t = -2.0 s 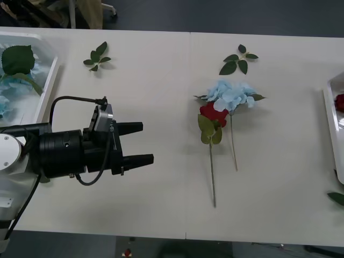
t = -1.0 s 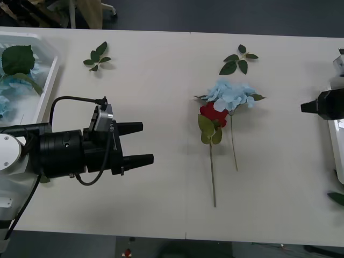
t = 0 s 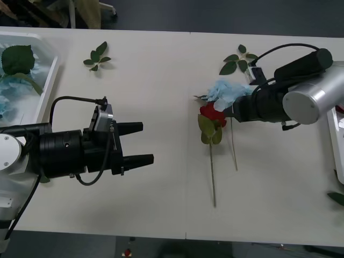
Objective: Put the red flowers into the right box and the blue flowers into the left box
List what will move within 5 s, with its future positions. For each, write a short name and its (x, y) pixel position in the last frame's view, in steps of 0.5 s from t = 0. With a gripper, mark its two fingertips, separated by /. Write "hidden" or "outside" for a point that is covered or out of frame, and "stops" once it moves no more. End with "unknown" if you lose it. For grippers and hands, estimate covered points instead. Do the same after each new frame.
blue hydrangea flower: (232, 105) (231, 105) (230, 105) (230, 105) (230, 105) (234, 92) (238, 79) (238, 66) (225, 53) (203, 39) (189, 50)
left gripper: (142, 127)/(153, 159) (142, 127)/(153, 159) (142, 127)/(153, 159) (142, 127)/(153, 159) (142, 127)/(153, 159) (142, 127)/(153, 159) (142, 127)/(153, 159) (142, 127)/(153, 159) (142, 127)/(153, 159) (141, 129)/(152, 160) (158, 118)/(171, 146)
right gripper: (224, 111)/(224, 115) (218, 111)/(219, 116) (219, 113)/(220, 118) (221, 116)/(221, 119) (222, 118)/(223, 121) (229, 106)/(229, 110) (235, 95)/(236, 98) (236, 83)/(237, 87) (224, 71)/(224, 75) (203, 60)/(203, 64) (190, 73)/(190, 77)

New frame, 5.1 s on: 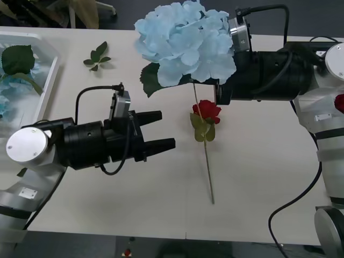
blue hydrangea flower: (186, 53) (182, 54) (179, 54) (175, 55) (157, 47) (91, 47) (28, 55) (23, 77) (18, 99) (15, 112) (15, 112)
left gripper: (161, 116)/(175, 144) (173, 111)/(182, 131) (184, 106)/(190, 118) (195, 102)/(197, 106) (183, 103)/(185, 107) (117, 102)/(119, 107) (47, 99)/(47, 104) outside outside outside outside
right gripper: (188, 75)/(188, 80) (183, 77)/(183, 81) (179, 78)/(179, 82) (175, 79)/(175, 83) (177, 61)/(176, 87) (191, 69)/(191, 97) (206, 94)/(208, 111) (202, 109)/(202, 124) (198, 125)/(196, 136) (195, 134)/(192, 143) (195, 134)/(193, 143)

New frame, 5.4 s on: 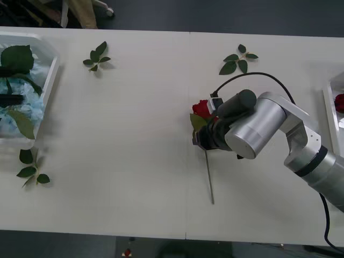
red rose: (206, 130) (204, 131) (202, 131) (207, 127) (257, 96) (323, 71) hidden hidden hidden hidden hidden
left gripper: (28, 69)/(23, 99) (80, 101)/(81, 127) (131, 133)/(140, 154) (129, 133)/(137, 155) stops
right gripper: (196, 134)/(194, 143) (197, 141)/(196, 148) (198, 148)/(199, 152) (202, 145)/(203, 148) (246, 110)/(245, 114) (307, 81)/(306, 85) outside outside outside outside outside

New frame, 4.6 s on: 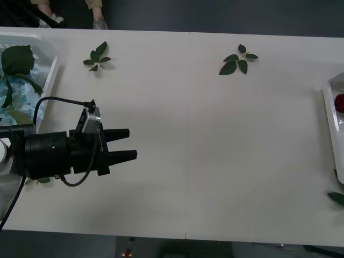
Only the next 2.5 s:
right gripper: outside outside (331, 78)/(316, 106) (277, 105)/(278, 141) (242, 122)/(251, 160) (238, 124)/(249, 162)

